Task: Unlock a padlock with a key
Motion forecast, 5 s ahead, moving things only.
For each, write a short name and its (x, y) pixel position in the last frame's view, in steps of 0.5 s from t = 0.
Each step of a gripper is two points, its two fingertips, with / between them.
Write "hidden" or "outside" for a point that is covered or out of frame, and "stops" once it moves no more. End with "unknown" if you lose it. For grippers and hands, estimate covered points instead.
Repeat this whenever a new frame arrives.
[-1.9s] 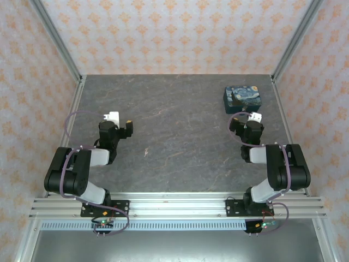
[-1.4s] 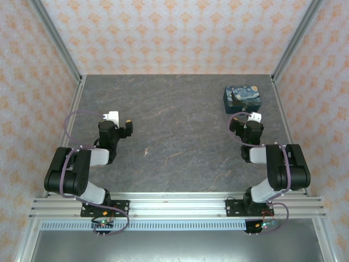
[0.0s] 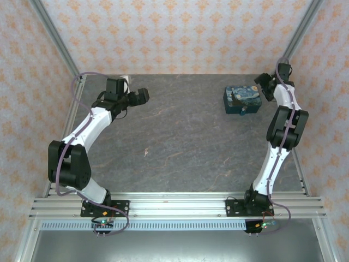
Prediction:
blue Starry Night tin box: (242, 100) (227, 104) (195, 121) (191, 122) (182, 126) (179, 128) stops
robot's left gripper: (131, 96)/(148, 94) (135, 97)/(152, 95) (139, 113)/(155, 109) (155, 113)/(170, 110) (153, 116)/(168, 112) (140, 114)/(157, 110) (129, 133)/(146, 127) (132, 147)/(146, 146) (141, 147)/(151, 149) (143, 147)/(153, 150) (147, 148)/(153, 150)
robot's right gripper: (255, 81)/(265, 91) (235, 89)/(243, 96) (202, 109)/(211, 116) (200, 109)/(209, 116) (186, 115)/(195, 121) (192, 106)/(207, 114) (207, 112)/(219, 119) (191, 137)/(202, 141) (194, 142)/(204, 146) stops

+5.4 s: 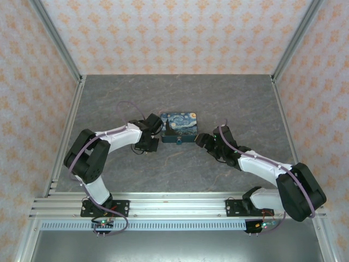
small metal key: (146, 152) hidden hidden hidden hidden hidden (198, 166) (198, 166) hidden hidden hidden
robot's left gripper: (152, 149)/(152, 149) (155, 148)/(155, 148) (163, 131)/(163, 131) (173, 131)/(173, 131) (196, 163)/(196, 163) (194, 164)/(206, 166) (178, 145)/(195, 146) (154, 134)/(172, 130) (152, 136)/(170, 132) (152, 137)/(170, 132) (152, 139)/(169, 133)
robot's right gripper: (195, 141)/(206, 146) (195, 141)/(206, 146) (185, 138)/(193, 139) (183, 134)/(190, 135) (204, 142)/(213, 146) (207, 147)/(216, 151) (198, 153)/(208, 154) (188, 162)/(198, 161) (190, 165)/(199, 164) (189, 170)/(198, 168) (190, 170)/(198, 167)

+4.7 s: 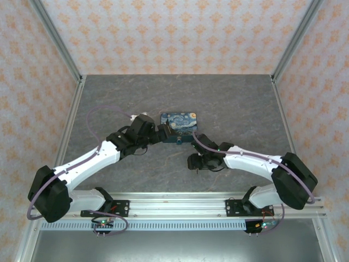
robot's right gripper: (189, 167)/(199, 164) (189, 172)/(197, 169) (191, 171)/(196, 169) (194, 169)/(194, 169) (192, 168)/(192, 168) (191, 166)/(191, 166) (186, 168)/(192, 167) (187, 170)/(194, 167) (187, 173)/(194, 168) (189, 170)/(195, 166) (190, 168)/(191, 167)

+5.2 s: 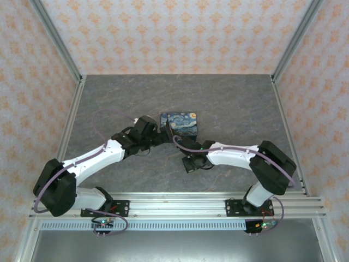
robot's left gripper: (155, 141)/(172, 135) (157, 141)/(173, 135) (164, 147)/(178, 140) (180, 155)/(191, 149) (183, 156)/(190, 151) (187, 154)/(190, 152) (189, 153)/(189, 153) (183, 134)/(183, 134) (171, 134)/(176, 133) (154, 134)/(166, 126) (149, 135)/(159, 126)
robot's right gripper: (189, 166)/(189, 166) (191, 164)/(191, 164) (188, 162)/(188, 162) (185, 157)/(185, 157) (185, 157)/(185, 157) (185, 157)/(185, 157) (185, 156)/(189, 156) (196, 136)/(212, 139) (188, 149)/(198, 150) (179, 158)/(191, 158) (174, 157)/(185, 157)

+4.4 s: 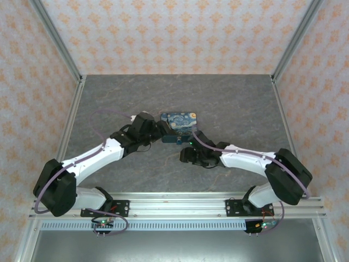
small metal key: hidden hidden (182, 160) (182, 160) hidden hidden (186, 153) (186, 152) stops
robot's left gripper: (157, 135)/(169, 128) (148, 136)/(159, 127) (148, 136)/(158, 126) (148, 137)/(158, 127) (149, 137)/(158, 128) (155, 143)/(165, 134) (166, 149)/(177, 141) (179, 148)/(188, 143) (186, 150)/(192, 147) (189, 149)/(191, 148) (190, 148)/(190, 148)
robot's right gripper: (181, 159)/(192, 159) (175, 157)/(186, 156) (175, 159)/(184, 159) (178, 159)/(183, 159) (179, 158)/(179, 158) (183, 158)/(183, 158) (186, 156)/(186, 156) (187, 155)/(187, 155) (186, 154)/(186, 154) (186, 154)/(186, 154) (186, 151)/(192, 152)

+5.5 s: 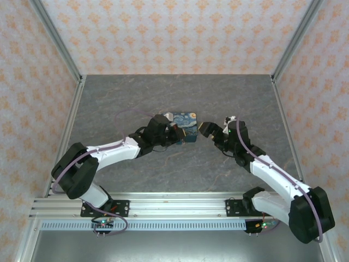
small metal key: (184, 140) (183, 130) (182, 122) (184, 121) (184, 121) (184, 121) (184, 122) (185, 124) (188, 127) (195, 129) (197, 129)
robot's left gripper: (187, 135)/(187, 135) (185, 122)/(185, 122) (184, 116)/(184, 116) (186, 115)/(186, 115) (187, 115)/(187, 115) (187, 115)/(187, 115) (187, 115)/(187, 115) (187, 115)/(187, 115) (171, 120)/(180, 111) (160, 140)/(177, 137) (166, 149)/(183, 151)
robot's right gripper: (198, 129)/(210, 135) (197, 118)/(201, 123) (185, 118)/(188, 122) (184, 117)/(186, 120) (183, 120)/(184, 121) (183, 122)/(184, 123) (183, 123)/(184, 123) (183, 123)/(183, 123) (187, 128)/(187, 128) (196, 130)/(196, 130) (198, 129)/(198, 129)

